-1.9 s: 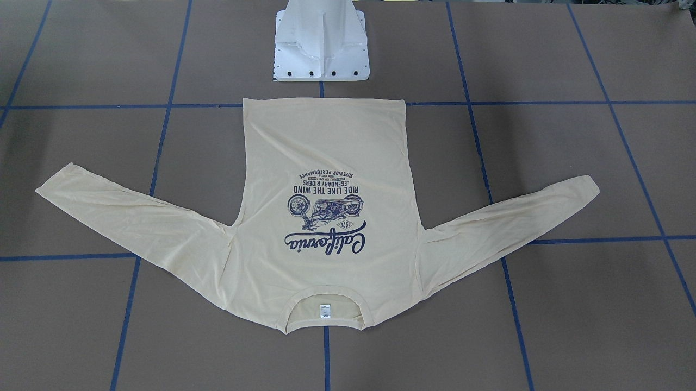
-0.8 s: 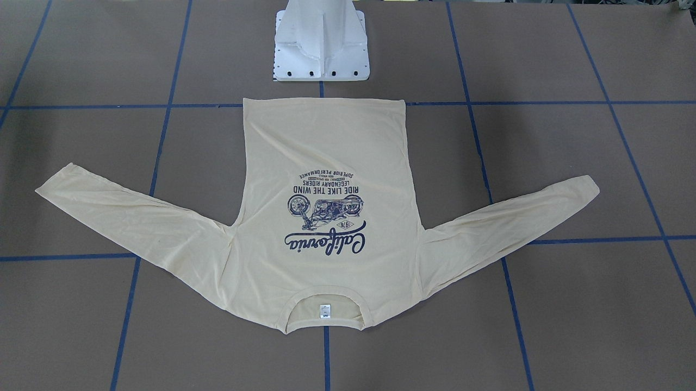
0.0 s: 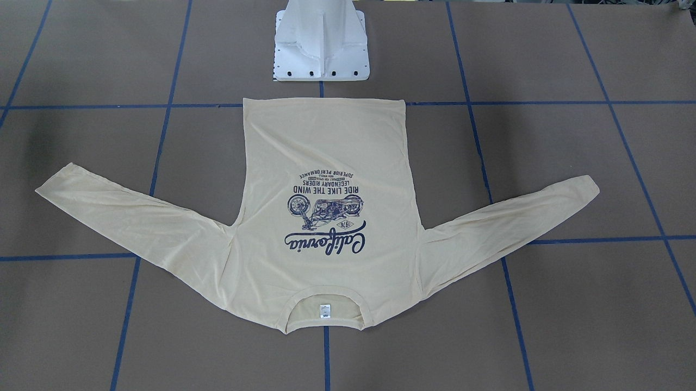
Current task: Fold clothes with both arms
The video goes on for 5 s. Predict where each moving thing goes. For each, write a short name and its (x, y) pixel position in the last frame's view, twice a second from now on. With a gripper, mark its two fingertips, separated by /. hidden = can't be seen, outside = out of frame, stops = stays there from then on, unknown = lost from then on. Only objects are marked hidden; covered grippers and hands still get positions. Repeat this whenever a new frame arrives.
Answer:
cream long-sleeve shirt: (320, 217) (320, 217) (320, 217) (320, 217) (320, 217) (320, 217) (320, 217) (321, 217) (323, 217) (331, 217) (340, 217)
robot's right gripper: (1, 181)/outside (45, 178)/(3, 192) (61, 178)/(22, 192) (62, 179)/(24, 193) (59, 182)/(29, 192) (57, 184)/(30, 193) (50, 188)/(42, 190) (49, 188)/(49, 188) (63, 179)/(63, 179) (133, 183)/(132, 183) (233, 188)/(233, 188)

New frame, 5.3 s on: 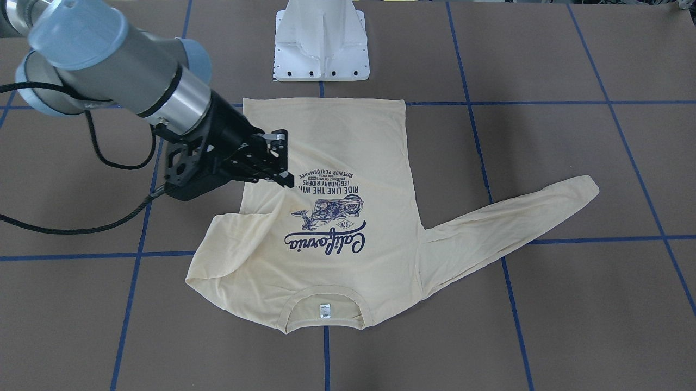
robot's left gripper: outside outside outside outside outside outside (679, 186)/(644, 183) (621, 187)/(590, 190) (604, 178)/(574, 183) (599, 177)/(575, 182) (588, 181)/(581, 183)
robot's right gripper: (289, 184)/(288, 184) (372, 207)/(371, 207) (381, 232)/(380, 232) (404, 237)/(403, 237) (434, 230)/(406, 236) (430, 222)/(385, 229) (366, 205)/(320, 207) (265, 171)/(219, 171) (233, 159)/(186, 159) stops

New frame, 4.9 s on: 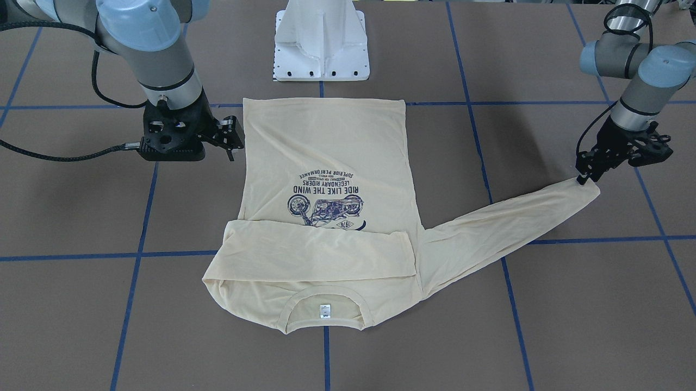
cream long-sleeve shirt: (346, 217) (345, 217) (345, 217) (344, 218) (340, 218) (331, 217) (328, 217) stops
robot's left gripper: (590, 181)/(580, 183) (581, 180)/(581, 180) (562, 170)/(562, 170) (538, 164)/(537, 164) (475, 170)/(475, 170) (389, 168)/(388, 168) (317, 186)/(316, 186) (285, 216)/(285, 216) (248, 199)/(239, 199) (262, 192)/(228, 189) (309, 174)/(277, 170)
robot's right gripper: (231, 158)/(184, 158) (228, 159)/(181, 158) (215, 156)/(168, 155) (184, 155)/(137, 156) (143, 158)/(93, 160) (120, 160)/(70, 163) (118, 161)/(68, 164) (121, 162)/(71, 165) (123, 165)/(73, 167) (128, 164)/(78, 167) (150, 162)/(103, 166)

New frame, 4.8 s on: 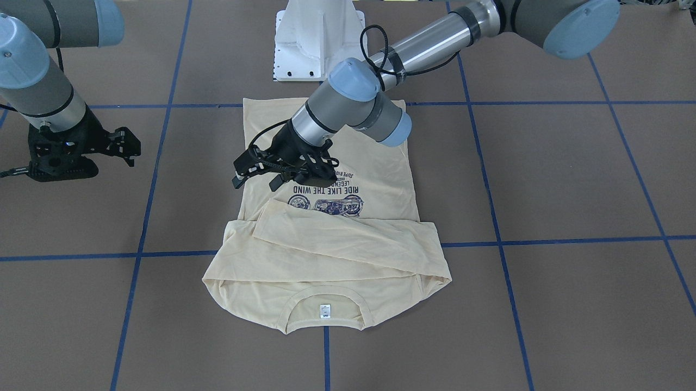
robot's left gripper: (282, 185)/(250, 181) (328, 163)/(297, 160) (373, 143)/(342, 138) (400, 135)/(370, 130) (403, 132)/(373, 127) (403, 132)/(373, 127) (403, 132)/(373, 127) (403, 132)/(373, 127) (403, 131)/(373, 126) (403, 132)/(373, 126) (411, 125)/(382, 122)
robot's right gripper: (135, 163)/(86, 167) (177, 153)/(135, 157) (226, 126)/(192, 129) (257, 101)/(225, 103) (263, 95)/(233, 96) (263, 96)/(237, 97) (260, 101)/(237, 102) (259, 104)/(236, 104) (259, 103)/(242, 104) (254, 103)/(253, 103) (255, 100)/(254, 100)

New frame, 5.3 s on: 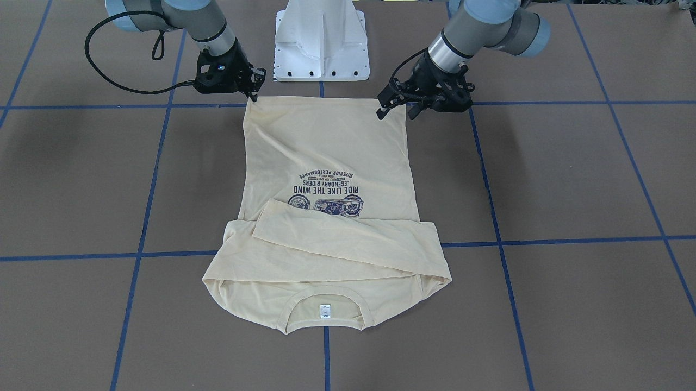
cream long-sleeve shirt: (325, 216) (325, 216) (325, 216) (325, 216) (325, 216) (325, 216) (325, 216) (325, 216) (326, 210) (326, 201) (325, 184)
robot's left gripper: (402, 110)/(374, 111) (396, 94)/(369, 99) (404, 97)/(377, 104) (406, 99)/(380, 106) (404, 101)/(382, 107) (404, 102)/(383, 107) (400, 103)/(386, 107) (394, 105)/(394, 105) (395, 98)/(395, 98) (400, 85)/(400, 85) (386, 58)/(386, 58)
robot's right gripper: (255, 101)/(254, 101) (256, 101)/(255, 101) (259, 101)/(258, 101) (258, 102)/(257, 102) (258, 102)/(257, 102) (257, 103)/(257, 103) (257, 103)/(256, 103) (257, 103)/(256, 103) (256, 102)/(256, 102) (246, 87)/(245, 87) (243, 59)/(242, 59)

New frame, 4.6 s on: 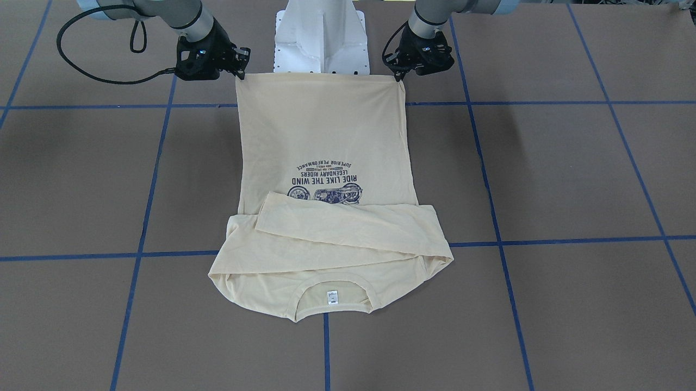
cream long-sleeve shirt: (326, 199) (324, 180) (324, 186) (324, 198) (325, 210) (325, 219) stops
robot's left gripper: (397, 80)/(397, 80) (385, 56)/(385, 56) (390, 73)/(390, 73) (401, 96)/(401, 96) (413, 132)/(413, 132) (433, 149)/(433, 149) (422, 192)/(422, 192) (421, 217)/(421, 217) (405, 217)/(405, 217) (424, 236)/(424, 237) (424, 241)/(424, 241)
robot's right gripper: (243, 78)/(242, 78) (243, 58)/(242, 58) (240, 86)/(239, 86) (244, 126)/(243, 126) (229, 158)/(228, 158) (212, 189)/(212, 189) (224, 229)/(223, 228) (234, 244)/(233, 243) (243, 250)/(242, 250) (234, 254)/(234, 254) (234, 255)/(233, 255)

